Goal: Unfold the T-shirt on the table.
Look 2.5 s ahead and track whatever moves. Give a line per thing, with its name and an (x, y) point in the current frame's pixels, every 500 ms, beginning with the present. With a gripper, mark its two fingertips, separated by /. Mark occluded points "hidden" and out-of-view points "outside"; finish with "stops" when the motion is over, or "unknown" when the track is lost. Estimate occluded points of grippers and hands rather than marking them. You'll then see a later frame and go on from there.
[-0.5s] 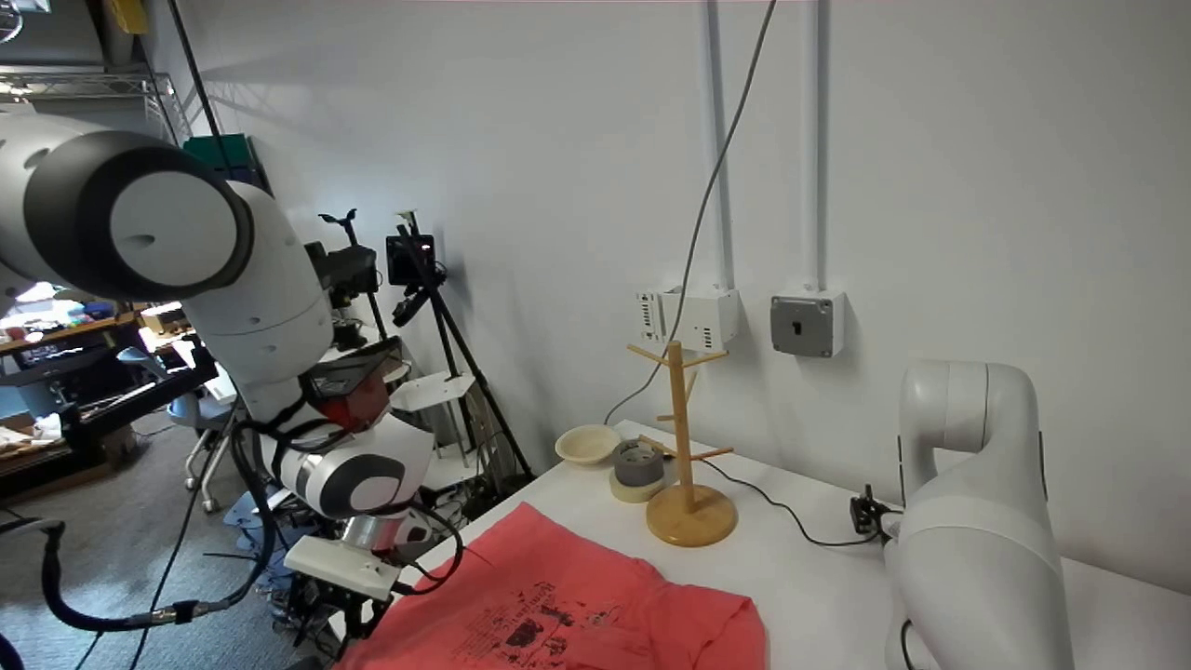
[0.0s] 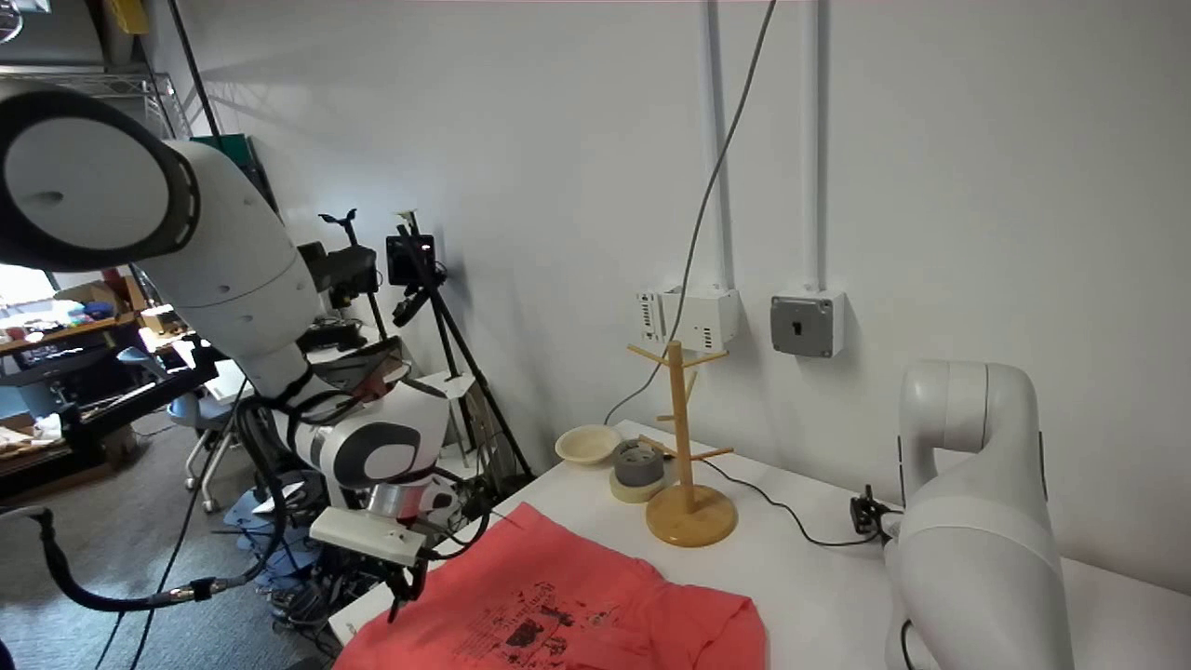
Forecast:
gripper: (391, 617)/(335, 600) (456, 570)/(401, 557) (505, 523)/(451, 516) (523, 514)/(468, 506) stops

